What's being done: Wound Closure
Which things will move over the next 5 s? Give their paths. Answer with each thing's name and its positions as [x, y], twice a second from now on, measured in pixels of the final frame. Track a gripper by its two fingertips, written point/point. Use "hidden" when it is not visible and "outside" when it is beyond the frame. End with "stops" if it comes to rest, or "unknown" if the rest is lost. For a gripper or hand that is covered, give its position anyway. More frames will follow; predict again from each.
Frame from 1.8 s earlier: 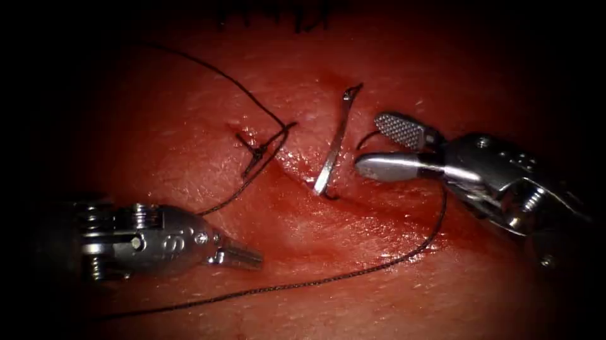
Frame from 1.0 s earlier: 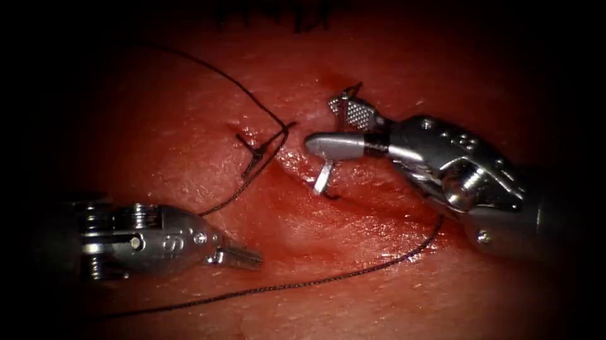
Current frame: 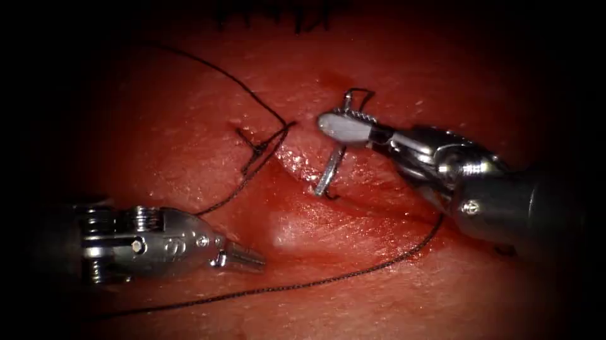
curved suture needle: [334, 159] [325, 161] [326, 165] [318, 173] [309, 184] [298, 198] [298, 198] [300, 195] [294, 201] [279, 211] [242, 230]
left gripper: [266, 260]/[263, 270] [267, 267]/[263, 277] [265, 270]/[262, 279] [264, 274]/[262, 282] [263, 269]/[259, 278] [261, 259]/[255, 269] [259, 252]/[253, 269] [274, 229]/[265, 255] [292, 228]/[285, 255] [294, 229]/[287, 255] [250, 235]/[241, 258]
right gripper: [323, 114]/[318, 122] [311, 114]/[307, 122] [312, 121]/[308, 127] [304, 128]/[300, 134] [277, 147]/[274, 155] [238, 176]/[234, 185] [298, 152]/[299, 150] [347, 131]/[351, 122] [344, 138]/[349, 131] [335, 154]/[338, 160] [304, 205]/[299, 268]

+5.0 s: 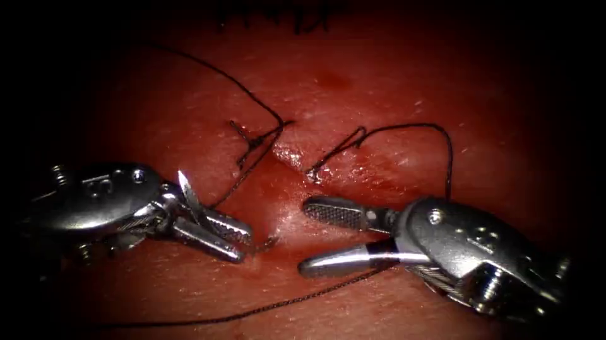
curved suture needle: [242, 230] [208, 250] [191, 252] [172, 129] [166, 67] [178, 98] [192, 127] [145, 82] [100, 53] [105, 58] [110, 62]
black suture thread: [285, 227] [282, 227] [282, 225] [267, 209] [255, 202] [249, 207] [240, 213] [251, 198] [248, 185] [255, 184] [262, 183]
left gripper: [250, 235]/[241, 258] [231, 246]/[219, 271] [211, 247]/[195, 280] [182, 125]/[173, 170] [169, 69]/[166, 120] [181, 111]/[179, 157] [187, 154]/[187, 194] [128, 104]/[126, 141] [82, 58]/[83, 93] [90, 63]/[91, 98] [98, 68]/[99, 103]
right gripper: [304, 205]/[299, 268] [237, 214]/[228, 283] [275, 196]/[263, 262] [281, 194]/[269, 256] [284, 193]/[272, 253] outside outside [292, 308]/[288, 315] [343, 262]/[339, 270] [323, 258]/[318, 268] [302, 255]/[297, 267]

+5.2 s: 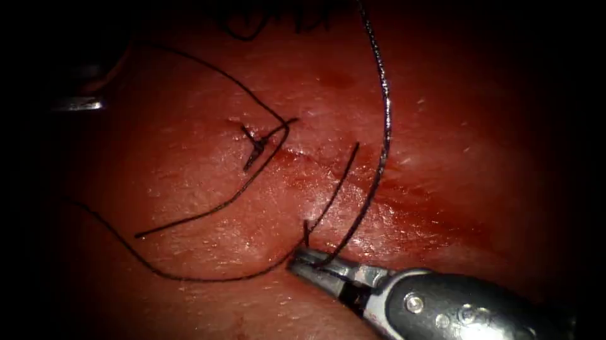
curved suture needle: [112, 64] [114, 68] [118, 76] [111, 82] [91, 93] hidden hidden hidden [75, 81] stops
black suture thread: [265, 182] [246, 199] [223, 208] [227, 203] [240, 197] [220, 204] [230, 202] [230, 202] [230, 203] [237, 205] [240, 204]
left gripper: [101, 70]/[102, 105] [102, 73]/[105, 107] [105, 79]/[108, 111] [98, 84]/[100, 115] [78, 94]/[80, 125] outside outside outside [53, 88]/[55, 114] stops
right gripper: [294, 253]/[289, 266] outside outside outside [322, 201]/[289, 288] outside outside [502, 102]/[473, 192] [401, 84]/[374, 164] [328, 139]/[307, 212] [285, 184]/[275, 222]

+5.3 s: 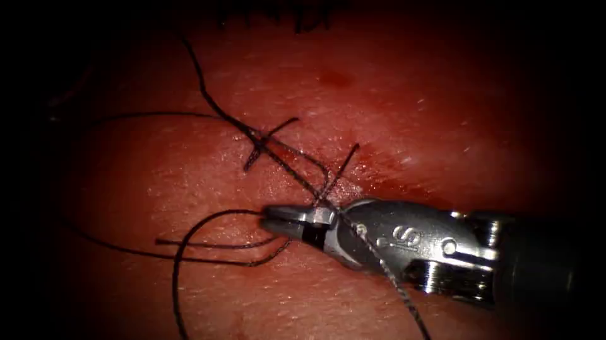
curved suture needle: [76, 86] [77, 88] [77, 90] [77, 91] [80, 91] [81, 92] [81, 92] [81, 93] [84, 94] stops
black suture thread: [241, 203] [275, 179] [302, 174] [302, 153] [311, 161] [317, 171] [318, 173] [316, 179] [314, 182] [324, 168] [342, 145]
left gripper: [56, 93]/[58, 118] [57, 93]/[59, 118] [57, 94]/[59, 120] [58, 95]/[59, 121] [60, 96]/[62, 122] [62, 97]/[64, 123] [62, 98]/[64, 123] [62, 98]/[64, 124] [65, 100]/[67, 125] stops
right gripper: [264, 210]/[261, 223] [283, 279]/[280, 293] outside [276, 286]/[267, 339] [280, 233]/[269, 307] [274, 192]/[262, 279] outside outside [276, 292]/[268, 339] outside outside

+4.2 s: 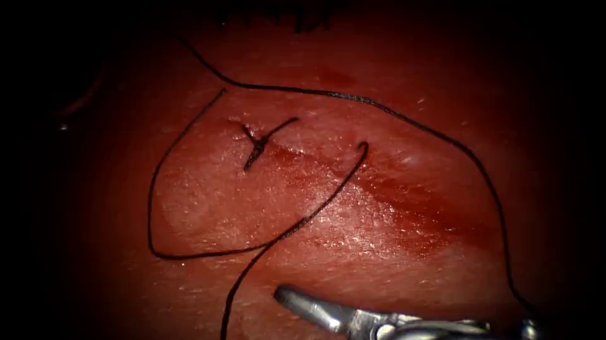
curved suture needle: [86, 95] [87, 96] [88, 96] [88, 96] [93, 99] [126, 28] hidden hidden hidden hidden hidden
black suture thread: [313, 182] [331, 159] [350, 136] [356, 138] [349, 152] [367, 148] [367, 155] [367, 161] [373, 164] [384, 166] [396, 167]
left gripper: [66, 101]/[68, 127] [68, 101]/[69, 127] [69, 102]/[71, 127] [69, 102]/[71, 127] [74, 105]/[76, 131] [110, 34]/[113, 58] [120, 20]/[124, 35] [131, 6]/[136, 12] [136, 0]/[141, 4] [137, 0]/[141, 7] [137, 0]/[142, 9]
right gripper: [276, 292]/[268, 339] outside outside outside outside outside outside [282, 193]/[268, 273] [280, 213]/[269, 278] [276, 247]/[270, 286] [273, 280]/[271, 294]

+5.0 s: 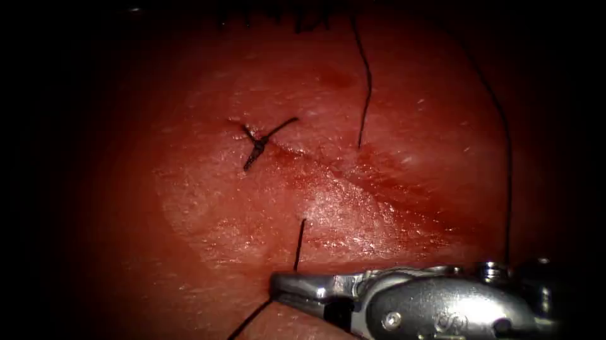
curved suture needle: hidden hidden hidden hidden [200, 23] [237, 50] [237, 74] [237, 79] stops
black suture thread: [396, 167] [400, 170] [404, 173] [405, 173] [402, 169] [399, 168] [399, 166] [399, 165] [400, 164] [398, 165] [381, 124]
left gripper: [137, 0]/[142, 9] [137, 0]/[142, 11] [137, 0]/[142, 13] [152, 7]/[157, 26] [201, 29]/[207, 53] [221, 46]/[228, 83] [167, 48]/[181, 121] [160, 54]/[174, 123] [292, 165]/[292, 177] [320, 170]/[320, 182] [322, 187]/[321, 198]
right gripper: [273, 280]/[271, 294] outside outside outside [365, 253]/[348, 325] [411, 179]/[385, 261] [427, 94]/[395, 152] [393, 73]/[358, 114] [349, 98]/[346, 109] [363, 90]/[359, 99] [358, 90]/[354, 99]

